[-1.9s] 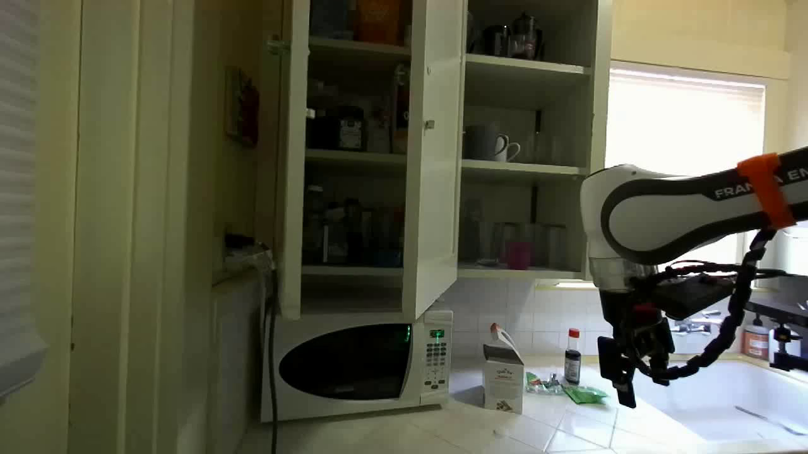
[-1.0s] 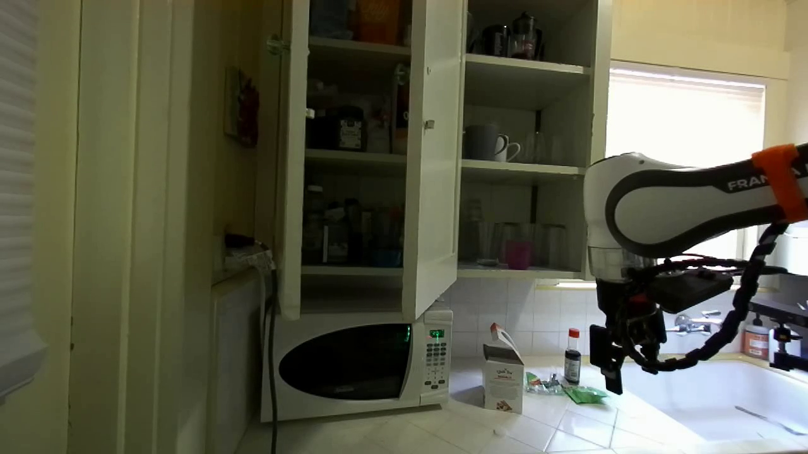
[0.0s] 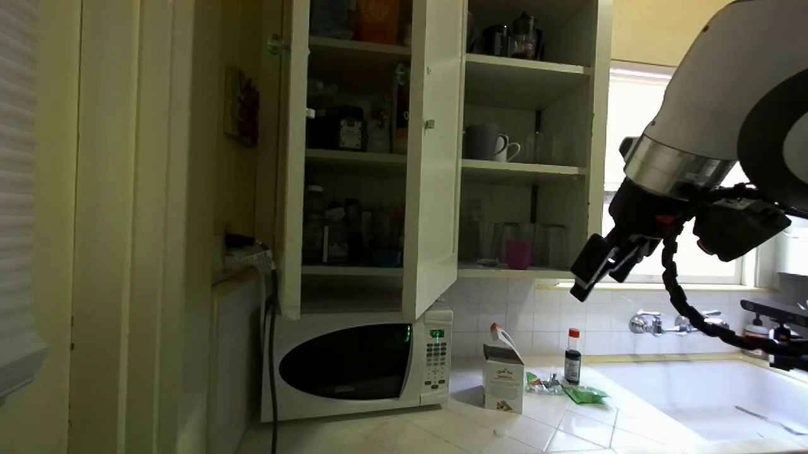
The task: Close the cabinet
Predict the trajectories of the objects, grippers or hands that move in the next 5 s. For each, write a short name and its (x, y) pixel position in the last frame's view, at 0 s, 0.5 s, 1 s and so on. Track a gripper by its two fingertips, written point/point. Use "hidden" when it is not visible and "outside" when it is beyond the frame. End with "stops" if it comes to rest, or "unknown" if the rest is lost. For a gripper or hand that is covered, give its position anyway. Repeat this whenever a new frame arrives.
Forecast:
cream cabinet door with green knob: (433, 149) (433, 149) (433, 149) (433, 149) (433, 149) (433, 149) (433, 149) (433, 149) (443, 151) (476, 152) (509, 152)
gripper: (613, 279)/(578, 296) (576, 248)/(543, 261) (573, 244)/(540, 258) (532, 220)/(498, 233) (490, 213)/(454, 227) (450, 211)/(413, 223) (439, 203)/(397, 212) (436, 201)/(390, 211) (466, 207)/(418, 219) (526, 219)/(473, 231) (588, 222)/(533, 232)

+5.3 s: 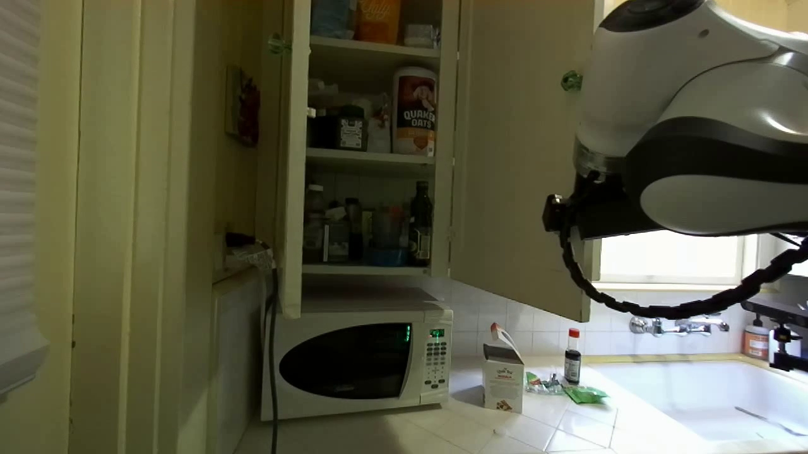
cream cabinet door with green knob: (526, 151) (542, 147) (546, 146) (547, 145) (547, 145) (544, 144) (536, 141) (531, 140) (529, 139) stops
gripper: (619, 230)/(562, 239) (673, 259)/(614, 259) (670, 254)/(612, 252) (676, 248)/(623, 243) (660, 243)/(610, 237) (646, 233)/(601, 224) (629, 235)/(588, 226) (617, 235)/(579, 225) (603, 222)/(569, 215) (592, 218)/(560, 213) (587, 220)/(556, 216)

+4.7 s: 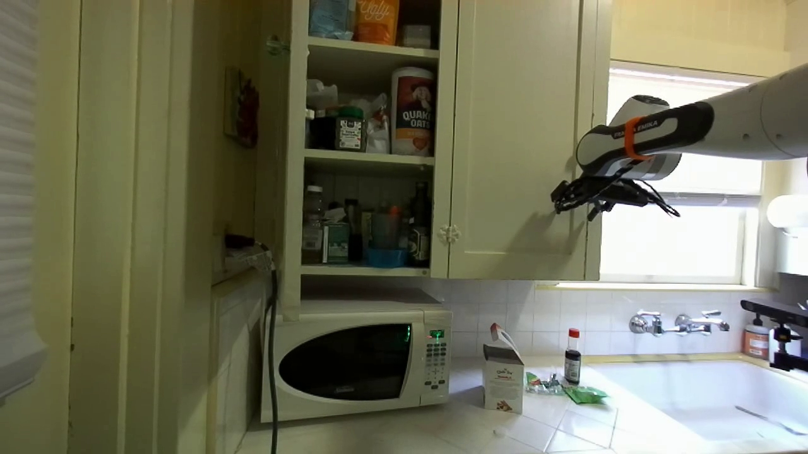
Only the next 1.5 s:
gripper: (589, 219)/(558, 214) (590, 218)/(559, 216) (609, 226)/(576, 232) (600, 237)/(567, 245)

